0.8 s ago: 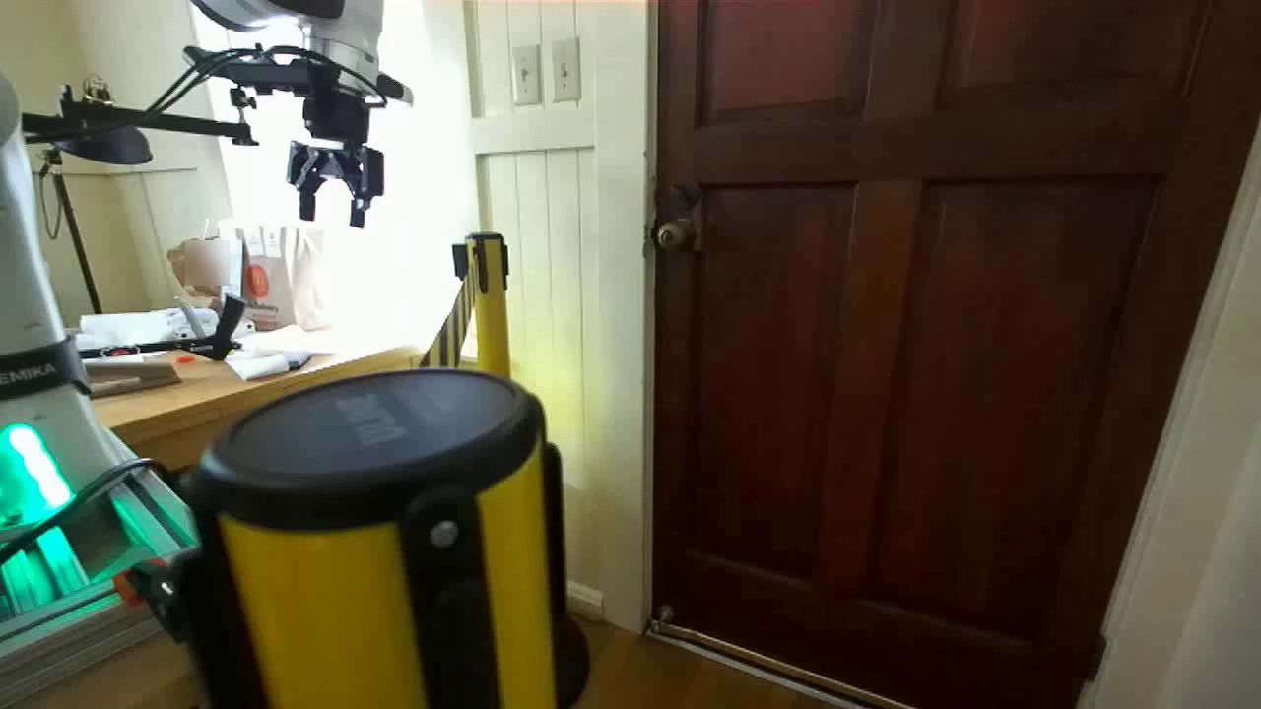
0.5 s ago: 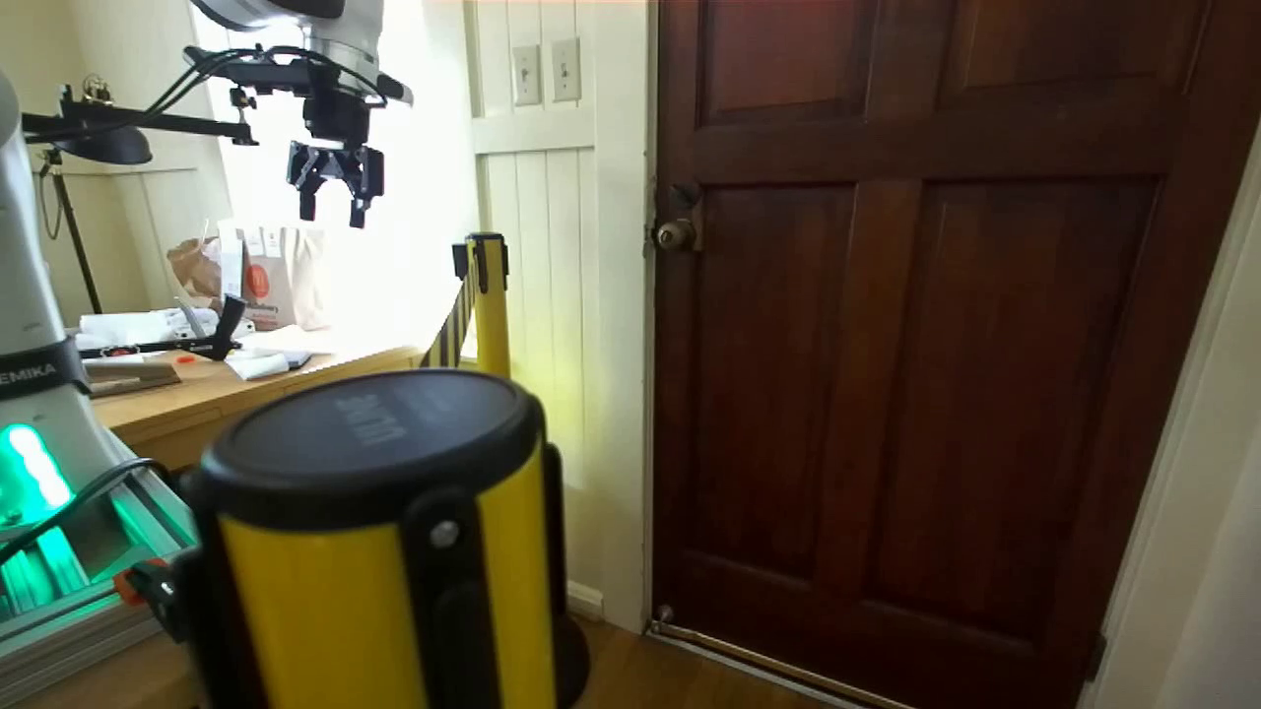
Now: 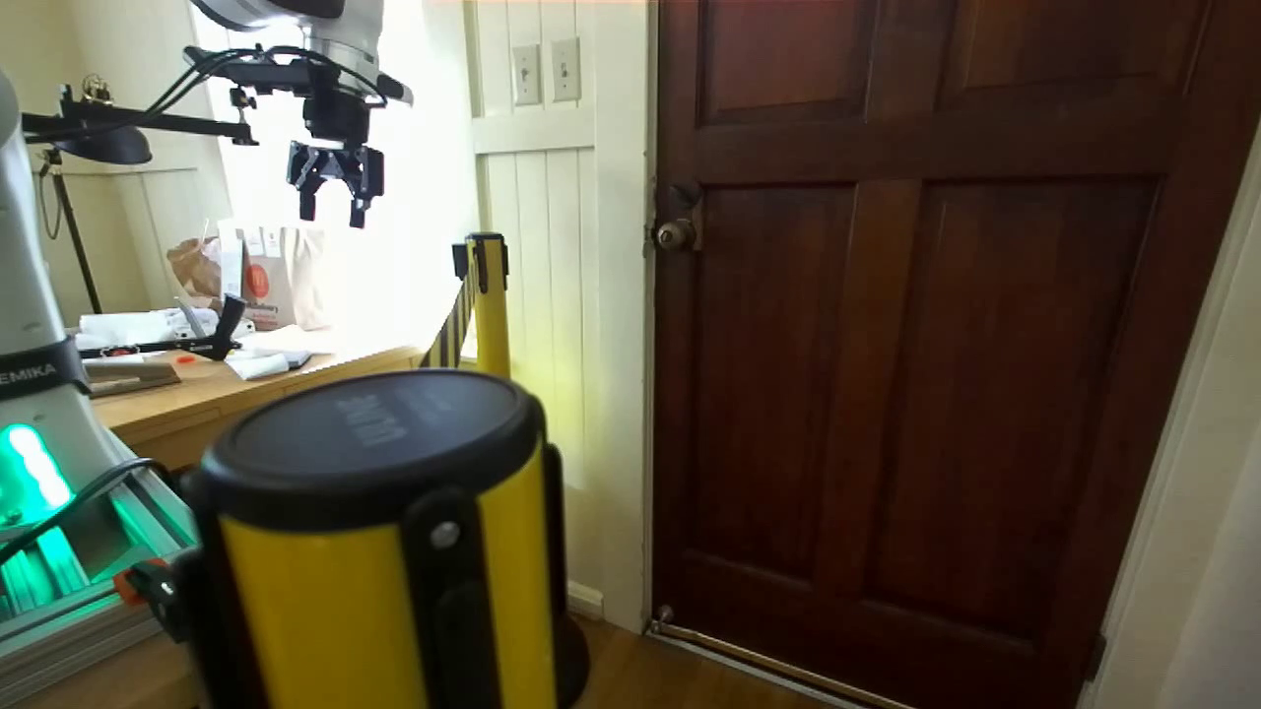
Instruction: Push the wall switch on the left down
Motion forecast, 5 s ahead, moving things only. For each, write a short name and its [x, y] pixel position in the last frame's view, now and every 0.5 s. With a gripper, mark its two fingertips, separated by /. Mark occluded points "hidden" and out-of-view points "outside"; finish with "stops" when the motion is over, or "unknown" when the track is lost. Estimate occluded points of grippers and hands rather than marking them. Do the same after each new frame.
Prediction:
gripper: [354, 229]/[308, 222] [357, 226]/[311, 220] [402, 157]/[355, 155] [452, 70]/[406, 75] [473, 55]/[428, 61] [478, 53]/[434, 58] [522, 30]/[480, 38] [514, 42]/[485, 47] [518, 54]/[512, 55] stops

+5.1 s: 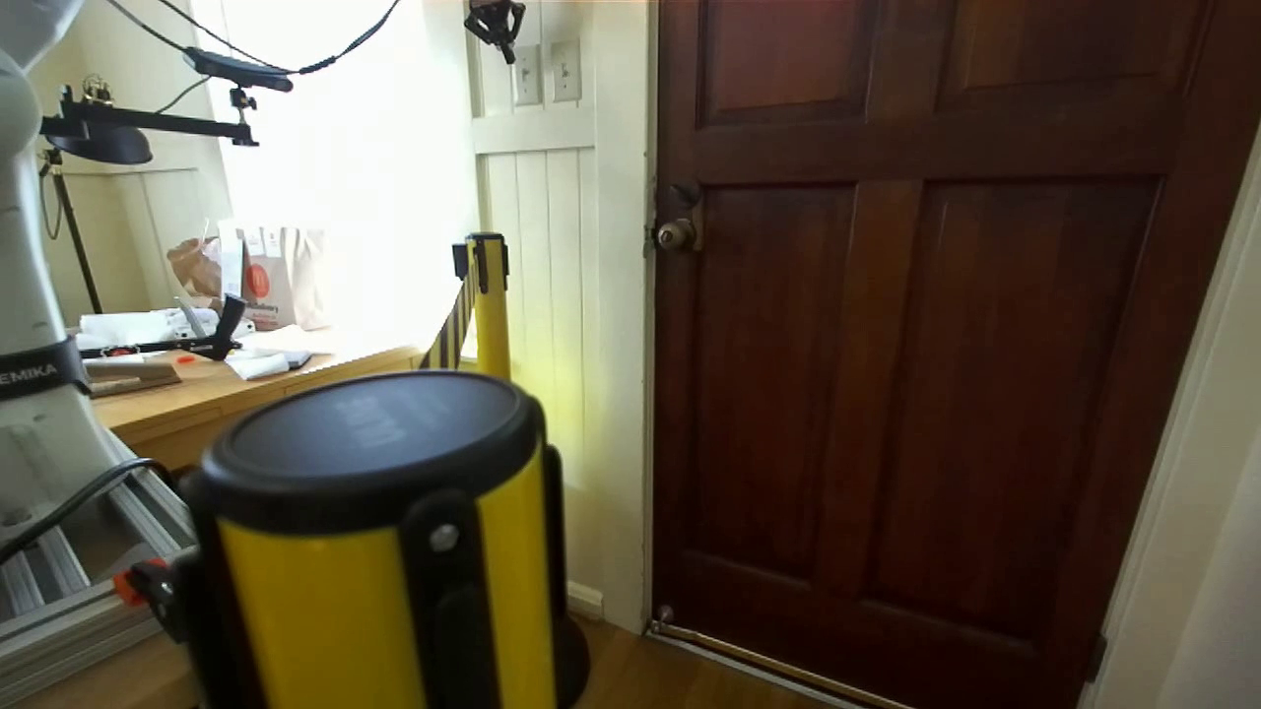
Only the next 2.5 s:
gripper: [513, 63]/[512, 63] [520, 67]/[519, 67] [523, 71]/[523, 72] [522, 76]/[521, 76] [513, 92]/[512, 92] [476, 61]/[469, 62]

